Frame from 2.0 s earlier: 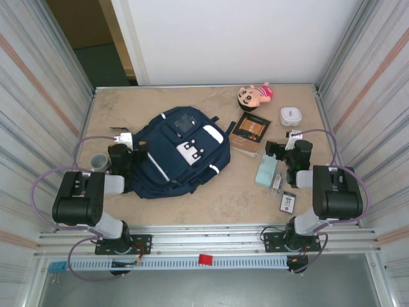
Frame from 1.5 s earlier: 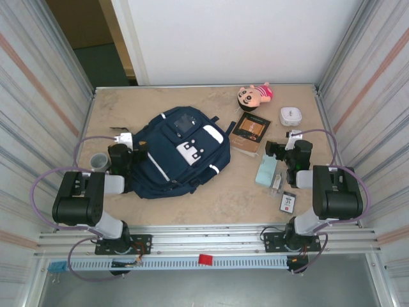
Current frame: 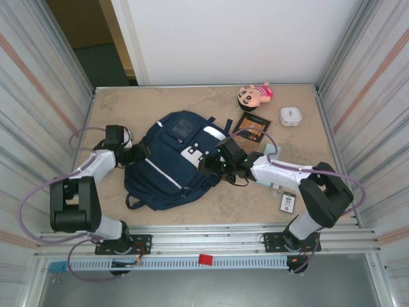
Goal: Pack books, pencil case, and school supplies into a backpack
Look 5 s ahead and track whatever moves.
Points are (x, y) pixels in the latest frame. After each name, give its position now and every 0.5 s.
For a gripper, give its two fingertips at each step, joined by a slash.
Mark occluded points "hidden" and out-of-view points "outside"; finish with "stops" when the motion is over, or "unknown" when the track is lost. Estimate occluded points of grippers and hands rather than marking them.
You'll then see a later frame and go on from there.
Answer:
navy backpack: (176, 161) (182, 159) (188, 157) (188, 157) (186, 158) (184, 158) (180, 158) (176, 158) (177, 159) (178, 158) (179, 156)
pink plush doll: (254, 97) (258, 93) (261, 90) stops
robot's left gripper: (137, 156)/(147, 152) (152, 170)/(162, 166) (149, 153)/(163, 155) (192, 165)/(197, 181) (206, 162)/(209, 181) (206, 166)/(206, 167) (183, 148)/(183, 149) (181, 146)/(181, 147) (180, 145)/(180, 146) (179, 144)/(179, 145) (183, 139)/(184, 140)
robot's right gripper: (201, 168)/(219, 174) (207, 140)/(222, 149) (221, 130)/(239, 136) (238, 148)/(256, 151) (238, 151)/(257, 154) (238, 152)/(256, 154) (230, 159)/(239, 155) (218, 167)/(225, 161) (218, 159)/(222, 155) (220, 160)/(221, 159) (220, 162)/(221, 162)

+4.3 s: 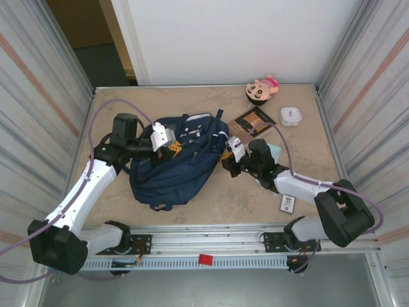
robot's left gripper: (180, 146)/(180, 147) (182, 140)/(182, 141) (182, 137)/(183, 138) (181, 137)/(182, 137) (177, 139)/(177, 140) (176, 140)/(177, 140) (174, 139)/(174, 140) stops
robot's right gripper: (221, 157)/(221, 157) (220, 162)/(221, 162) (217, 160)/(218, 160) (215, 160)/(221, 159) (223, 160)/(232, 158) (213, 162)/(219, 159) (210, 153)/(213, 152) (210, 153)/(210, 153) (210, 150)/(215, 147) (210, 147)/(211, 146) (208, 150)/(211, 147)

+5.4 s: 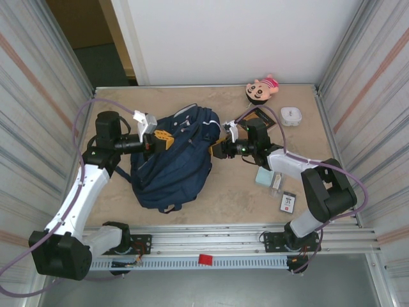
navy backpack: (174, 157) (173, 155) (171, 154) (172, 152) (173, 152) (174, 154) (172, 154) (172, 152) (174, 152) (172, 151) (169, 151)
robot's left gripper: (173, 137)/(173, 138) (172, 136)/(172, 137) (167, 131)/(168, 131) (174, 131)/(175, 131) (173, 132)/(173, 133) (177, 137)/(177, 138) (175, 137)/(175, 137) (174, 134)/(175, 134) (177, 132)/(177, 133) (182, 131)/(183, 131) (173, 135)/(186, 142)
robot's right gripper: (209, 147)/(213, 144) (205, 151)/(205, 150) (200, 157)/(200, 157) (189, 169)/(190, 169) (205, 154)/(213, 156) (194, 152)/(199, 158) (190, 160)/(197, 165) (183, 172)/(190, 172) (187, 172)/(188, 172) (187, 173)/(187, 173) (203, 162)/(204, 162)

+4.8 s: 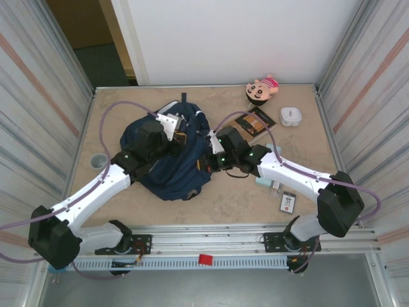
navy backpack: (169, 151) (168, 151) (168, 150) (167, 148) (169, 143) (175, 140) (182, 142) (183, 145) stops
robot's left gripper: (177, 131)/(182, 133) (181, 145)/(193, 156) (187, 152)/(191, 155) (184, 144)/(184, 144) (187, 129)/(188, 129) (188, 120)/(188, 120) (188, 123)/(189, 123) (187, 126)/(191, 129) (176, 157)/(185, 160) (175, 178)/(186, 178) (181, 176)/(188, 176)
robot's right gripper: (198, 164)/(198, 164) (204, 164)/(204, 164) (205, 164)/(205, 164) (204, 166)/(204, 166) (183, 175)/(183, 175) (181, 171)/(189, 173) (205, 150)/(216, 155) (195, 145)/(195, 145) (192, 139)/(193, 139) (191, 139)/(192, 139) (190, 142)/(190, 142)

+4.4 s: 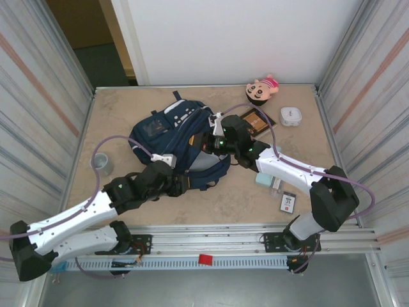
navy backpack: (181, 145) (181, 145) (182, 146) (184, 148) (187, 150) (190, 153) (183, 157) (169, 150) (165, 143) stops
robot's left gripper: (176, 179)/(187, 179) (180, 176)/(189, 176) (179, 175)/(179, 175) (181, 174)/(182, 174) (163, 173)/(164, 173) (146, 159)/(147, 159) (135, 149)/(147, 145) (123, 150)/(137, 145) (125, 151)/(139, 145) (136, 150)/(148, 145) (147, 152)/(159, 147)
robot's right gripper: (191, 139)/(192, 139) (190, 141)/(190, 141) (190, 141)/(190, 141) (191, 133)/(192, 133) (194, 126)/(195, 126) (195, 120)/(195, 121) (180, 126)/(181, 127) (163, 133)/(163, 134) (167, 144)/(175, 147) (180, 158)/(194, 163) (191, 149)/(204, 153)

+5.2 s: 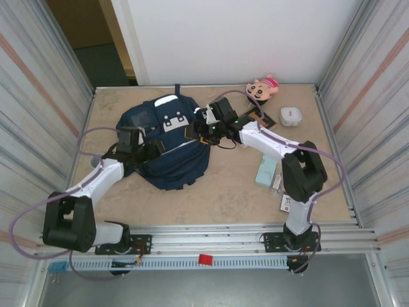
navy backpack: (164, 141) (165, 145) (166, 150) stops
brown and black book: (250, 127) (250, 127) (250, 127) (250, 127) (250, 127) (248, 130) (241, 148) (237, 158) stops
robot's left gripper: (150, 151)/(161, 146) (150, 156)/(161, 151) (144, 164)/(156, 158) (170, 143)/(182, 139) (180, 141)/(191, 138) (177, 139)/(189, 136) (181, 144)/(192, 141) (204, 146)/(214, 145) (215, 151)/(224, 150) (218, 153)/(228, 153) (222, 157)/(230, 157)
robot's right gripper: (186, 134)/(198, 138) (184, 150)/(194, 153) (178, 160)/(189, 162) (234, 124)/(247, 128) (237, 123)/(247, 127) (233, 135)/(243, 137) (227, 168)/(238, 169) (241, 165)/(252, 169) (242, 170)/(253, 176) (242, 174)/(248, 177) (244, 178)/(249, 180)

